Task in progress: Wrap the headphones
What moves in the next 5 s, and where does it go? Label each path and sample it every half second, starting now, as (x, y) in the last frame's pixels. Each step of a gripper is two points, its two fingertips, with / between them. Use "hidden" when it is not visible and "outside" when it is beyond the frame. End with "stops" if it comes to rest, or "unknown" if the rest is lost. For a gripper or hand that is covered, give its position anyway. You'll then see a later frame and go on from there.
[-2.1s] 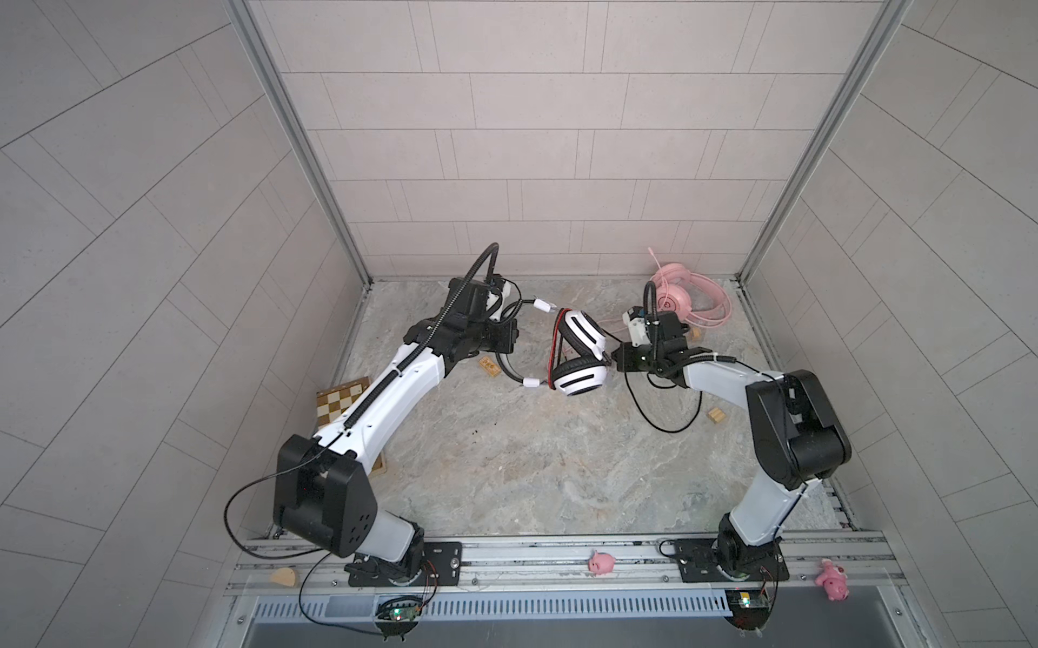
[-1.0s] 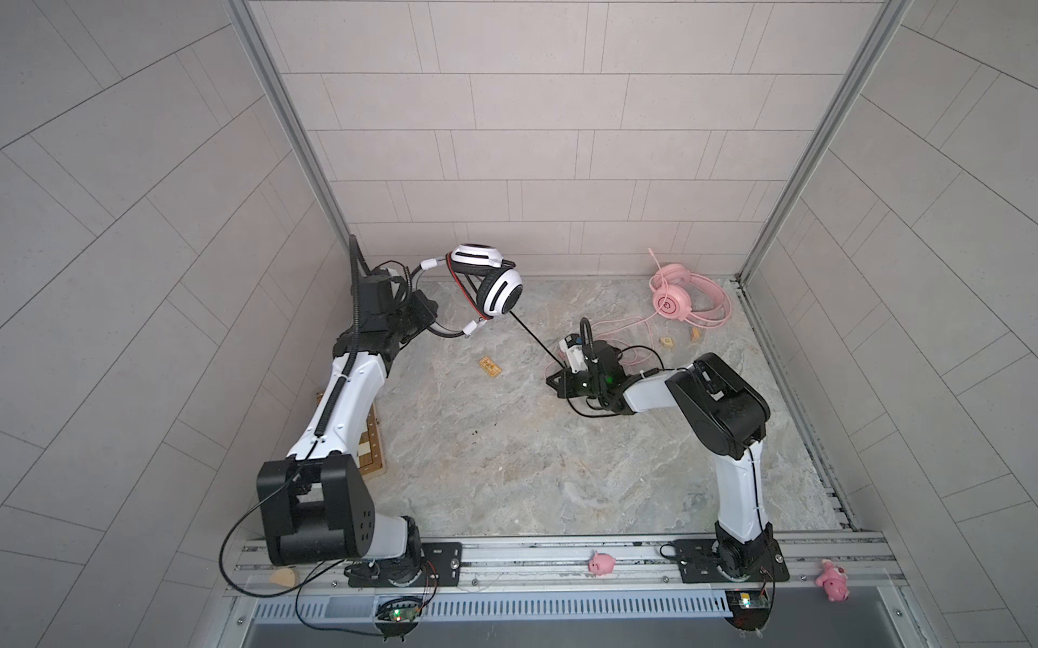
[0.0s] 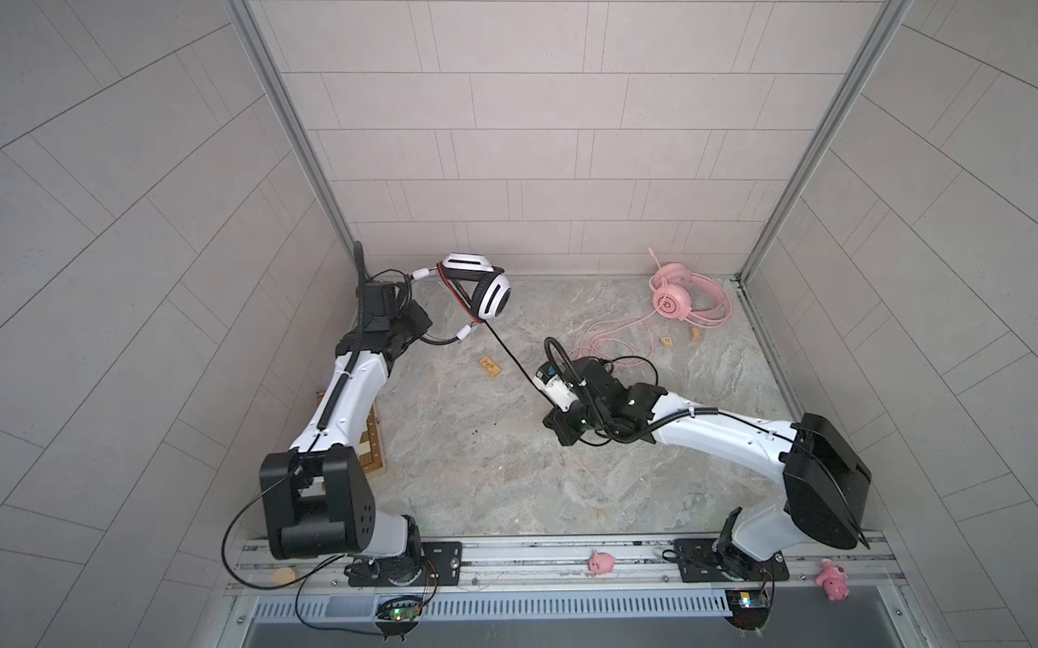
black and white headphones: (462, 296) (504, 321) (548, 346) (583, 367) (587, 369) (591, 370) (591, 369) (578, 357) (565, 343) (551, 329) (521, 314)
left gripper: (431, 319)/(427, 327) (470, 333)/(465, 340) (510, 346)/(504, 353) (542, 356)/(535, 363) (548, 355)/(541, 362) (554, 354)/(548, 361) (557, 350)/(551, 357) (545, 337)/(541, 345) (533, 327)/(530, 335) (518, 315)/(516, 323) (486, 317)/(482, 325)
right gripper: (543, 423)/(547, 418) (565, 392)/(568, 386) (589, 360)/(591, 354) (612, 338)/(613, 331) (617, 340)/(619, 334) (621, 342)/(623, 336) (620, 347)/(621, 341) (600, 363)/(602, 356) (593, 361)/(595, 355) (571, 366)/(572, 359) (549, 392)/(552, 386)

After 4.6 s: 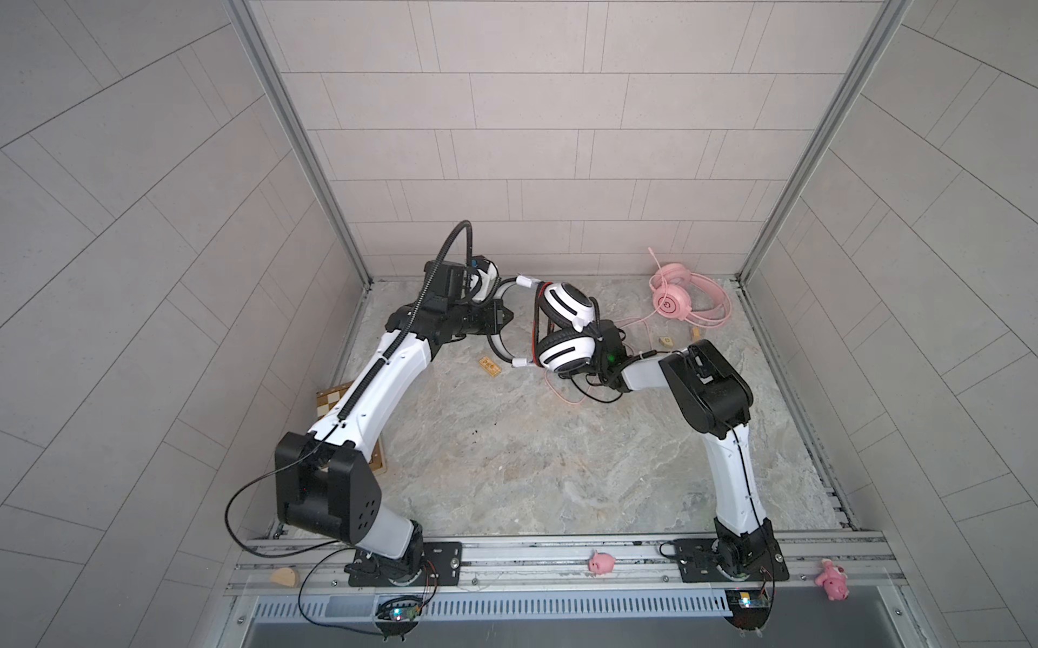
black and white headphones: (548, 326) (512, 310) (489, 309) (502, 318) (543, 342) (571, 364) (573, 368) (569, 359) (565, 349) (555, 334) (524, 318)
left gripper: (514, 313)/(513, 321) (475, 319)/(471, 327) (453, 325)/(448, 332) (466, 327)/(461, 335) (505, 339)/(499, 346) (529, 351)/(522, 357) (529, 353)/(522, 359) (530, 339)/(524, 347) (529, 326)/(524, 336) (519, 317)/(515, 326) (479, 323)/(476, 331)
right gripper: (563, 368)/(564, 361) (545, 401)/(547, 395) (540, 416)/(543, 411) (559, 387)/(563, 382) (584, 343)/(587, 337) (596, 316)/(599, 310) (591, 321)/(593, 315) (594, 331)/(596, 325) (597, 345)/(599, 339) (590, 362)/(591, 356) (568, 363)/(569, 358)

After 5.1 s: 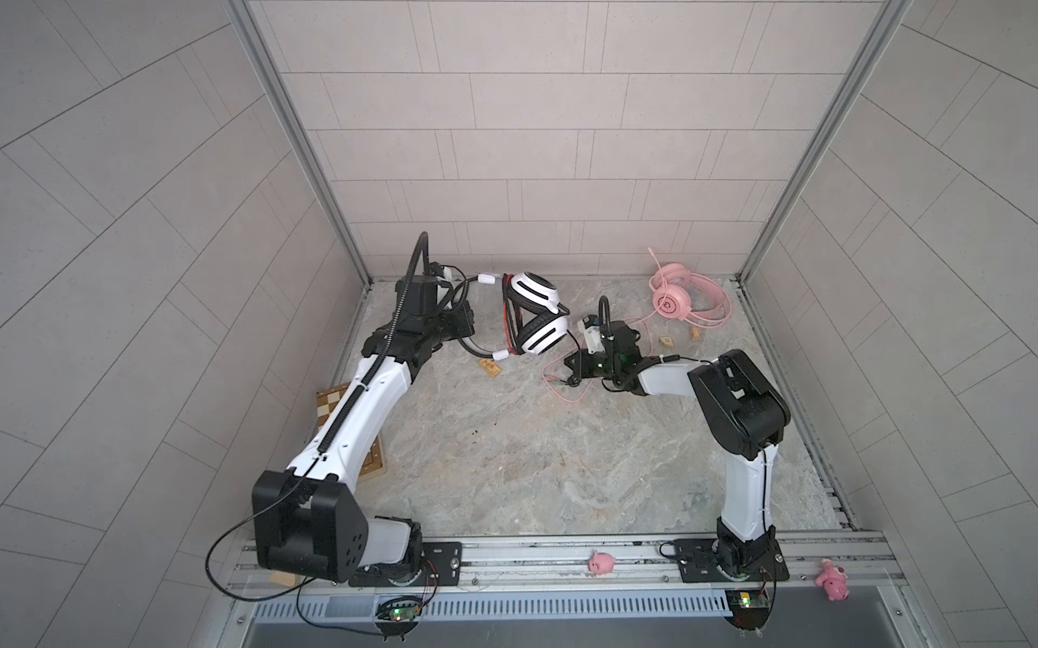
black and white headphones: (519, 316) (491, 308) (498, 313) (521, 326) (565, 349) (577, 356) (576, 358) (573, 360) (571, 366) (565, 362) (547, 343)
left gripper: (474, 324)/(470, 332) (454, 327)/(449, 335) (462, 330)/(457, 339) (484, 337)/(479, 344) (523, 347)/(517, 354) (533, 351)/(526, 358) (532, 352)/(525, 358) (530, 353)/(523, 359) (528, 356)/(522, 363) (523, 353)/(517, 359) (503, 342)/(498, 348)
right gripper: (564, 363)/(566, 358) (547, 392)/(550, 387) (551, 391)/(554, 386) (563, 378)/(565, 372) (583, 350)/(585, 344) (598, 338)/(600, 332) (600, 337)/(602, 330) (594, 333)/(597, 327) (593, 332)/(596, 325) (600, 336)/(601, 326) (610, 358)/(600, 339)

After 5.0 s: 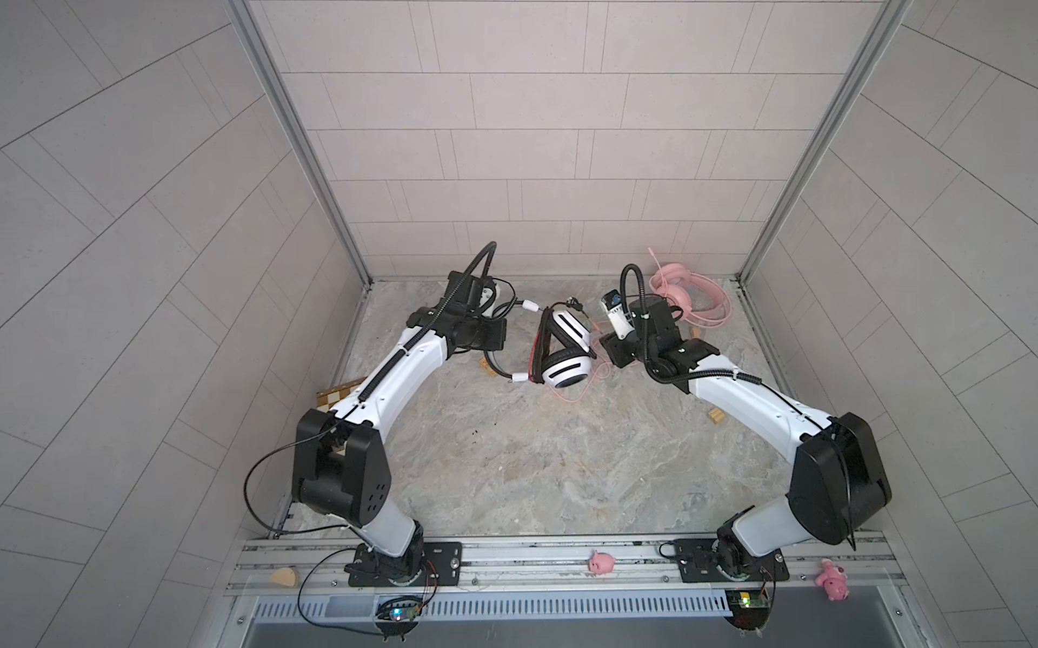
black and white headphones: (547, 343) (516, 326) (482, 319) (441, 306) stops
left gripper: (503, 342)/(498, 348) (475, 330)/(470, 339) (446, 332)/(441, 340) (415, 321)/(410, 329) (412, 319)/(407, 327) (407, 317)/(406, 331) (407, 307)/(415, 326) (414, 302)/(427, 325) (423, 299)/(437, 326) (435, 299)/(449, 324) (438, 300)/(451, 324)
right gripper: (610, 358)/(600, 339) (590, 411)/(579, 394) (589, 405)/(577, 387) (590, 402)/(579, 382) (590, 402)/(579, 382) (590, 402)/(579, 382) (590, 402)/(579, 382) (599, 399)/(591, 377) (657, 346)/(664, 323) (703, 322)/(698, 304) (721, 321)/(708, 302)

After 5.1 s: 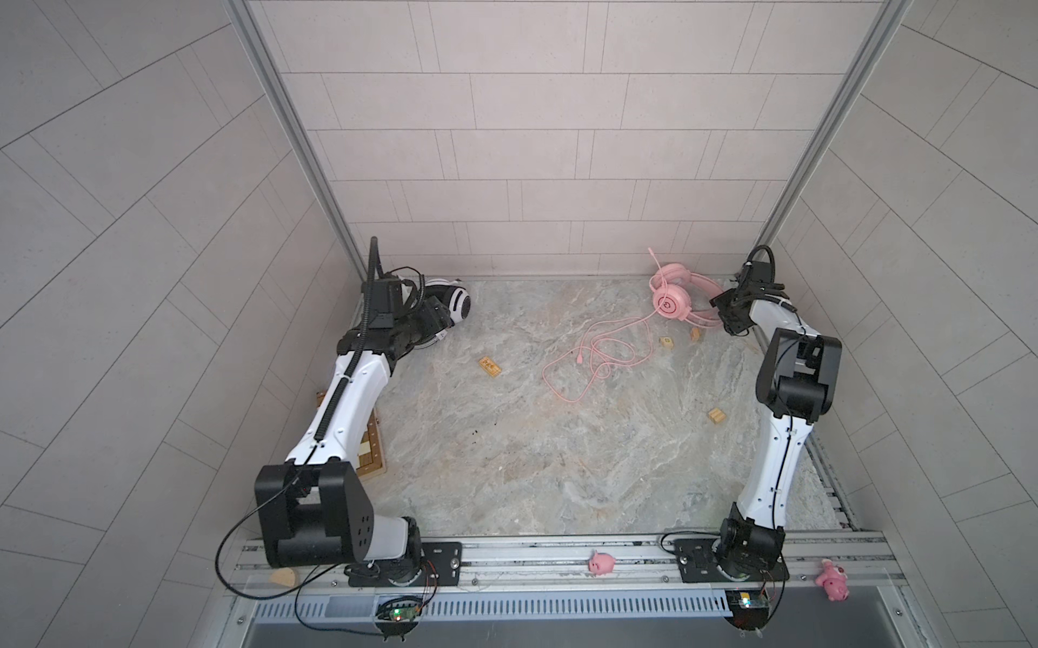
pink headphones: (686, 295) (685, 296) (679, 296) (642, 279) (586, 314) (571, 344) (566, 358) (558, 361) (555, 366) (550, 369) (546, 368)
left gripper: (438, 300)/(451, 324) (438, 300)/(451, 324) (438, 300)/(451, 324) (444, 298)/(456, 322) (486, 302)/(487, 327) (533, 332)/(518, 358) (548, 366)/(522, 387) (563, 352)/(532, 373) (553, 355)/(522, 371) (554, 346)/(525, 366) (548, 342)/(527, 359)
right gripper: (723, 321)/(710, 301) (715, 312)/(708, 303) (709, 307)/(706, 300) (659, 267)/(660, 261) (607, 303)/(606, 297) (592, 334)/(590, 327) (592, 347)/(590, 340) (584, 352)/(582, 345) (579, 342)/(574, 334) (575, 345)/(570, 337) (572, 348)/(567, 340)

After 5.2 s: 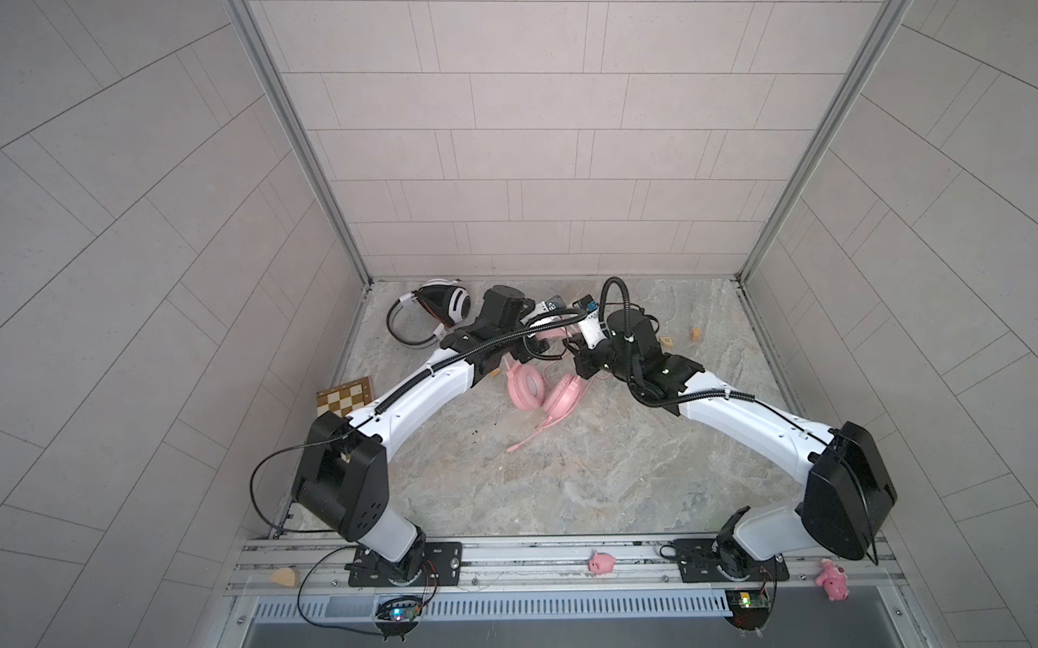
pink headphones: (545, 368) (543, 369) (529, 355) (514, 340) (509, 335) (512, 337) (531, 361) (554, 384) (568, 385) (571, 369) (569, 345)
left gripper: (545, 342)/(527, 356) (537, 339)/(530, 345) (512, 329)/(506, 337) (487, 320)/(482, 328) (477, 318)/(472, 326) (480, 321)/(475, 329) (500, 342)/(493, 349) (526, 354)/(519, 361) (539, 345)/(532, 353) (542, 328)/(536, 336) (539, 312)/(535, 319)
right gripper: (571, 348)/(566, 340) (573, 369)/(560, 342) (578, 369)/(563, 343) (583, 368)/(567, 344) (581, 369)/(568, 351) (572, 371)/(565, 362) (583, 348)/(580, 342) (595, 349)/(592, 342) (586, 358)/(583, 352) (569, 362)/(566, 356) (557, 361)/(554, 356)

